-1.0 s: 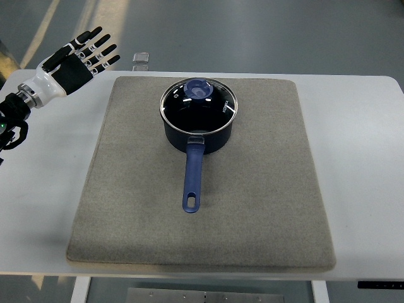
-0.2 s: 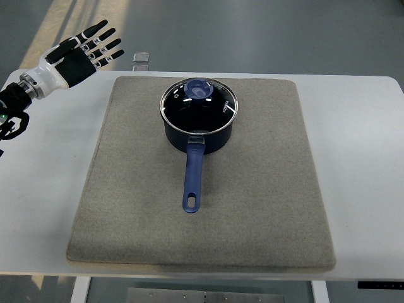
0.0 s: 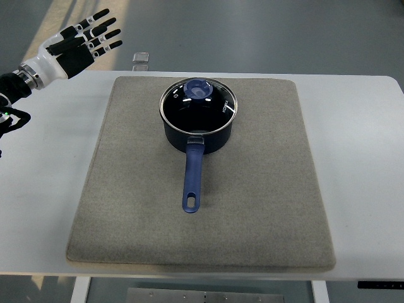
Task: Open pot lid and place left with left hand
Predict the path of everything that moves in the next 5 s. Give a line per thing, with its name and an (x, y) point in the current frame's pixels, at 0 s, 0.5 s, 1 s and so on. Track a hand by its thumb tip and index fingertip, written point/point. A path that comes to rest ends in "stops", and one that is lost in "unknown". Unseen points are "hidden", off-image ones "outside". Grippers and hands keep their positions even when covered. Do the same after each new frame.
glass pot lid with blue knob: (198, 105) (198, 105) (198, 105) (198, 105) (198, 105) (198, 105) (198, 105) (198, 106) (197, 106) (196, 106) (185, 99)
left robot hand: (105, 28)/(108, 10) (142, 60)/(148, 11) (153, 85)/(185, 36) (159, 101)/(202, 67) (180, 105)/(223, 76) (182, 104)/(218, 82) (181, 105)/(216, 84) (180, 105)/(213, 86) (183, 103)/(210, 85) (184, 101)/(209, 84) (173, 94)/(197, 77)

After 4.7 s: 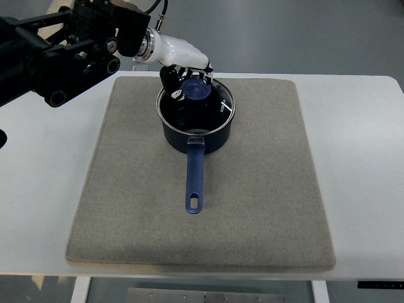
glass pot lid with blue knob: (196, 105) (177, 95) (159, 85) (141, 75) (124, 111) (117, 126) stops
left robot hand: (184, 100)/(208, 84) (166, 90)/(189, 73) (148, 79)/(170, 61) (131, 70)/(151, 50) (117, 90)/(128, 83) (121, 88)/(129, 84) (130, 67)/(125, 50) (133, 46)/(110, 9) (120, 49)/(117, 23) (100, 49)/(95, 33) (101, 48)/(96, 31)

